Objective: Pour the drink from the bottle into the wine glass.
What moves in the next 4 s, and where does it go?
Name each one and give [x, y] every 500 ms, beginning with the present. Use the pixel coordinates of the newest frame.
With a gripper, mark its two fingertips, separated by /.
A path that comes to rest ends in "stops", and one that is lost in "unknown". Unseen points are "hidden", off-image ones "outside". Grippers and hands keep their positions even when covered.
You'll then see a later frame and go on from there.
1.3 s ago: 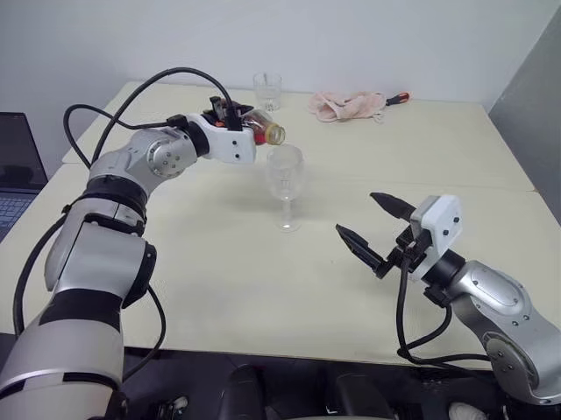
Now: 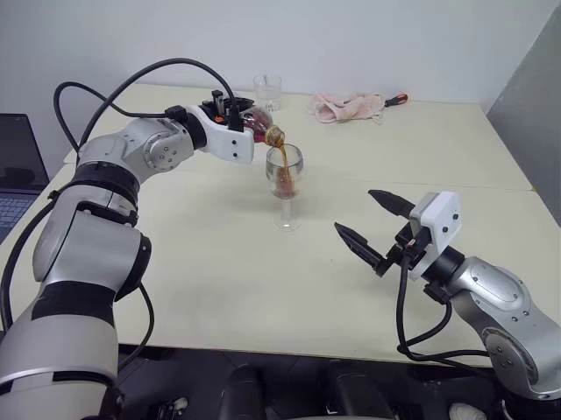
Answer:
plastic drink bottle with red label: [246, 119] [246, 121] [246, 123] [246, 120] [246, 120] [235, 116] [218, 136] [204, 175] [204, 182]
left gripper: [254, 102]/[242, 130] [255, 104]/[242, 132] [253, 105]/[241, 133] [253, 102]/[241, 131] [252, 102]/[240, 130] [229, 105]/[243, 124] [202, 133]/[237, 140] [189, 176]/[227, 176] [185, 188]/[232, 193]
right gripper: [334, 223]/[368, 191] [333, 223]/[366, 191] [332, 222]/[366, 190] [332, 222]/[366, 190] [332, 221]/[366, 188] [330, 207]/[364, 174] [316, 193]/[348, 156] [294, 192]/[321, 150] [286, 198]/[311, 155]

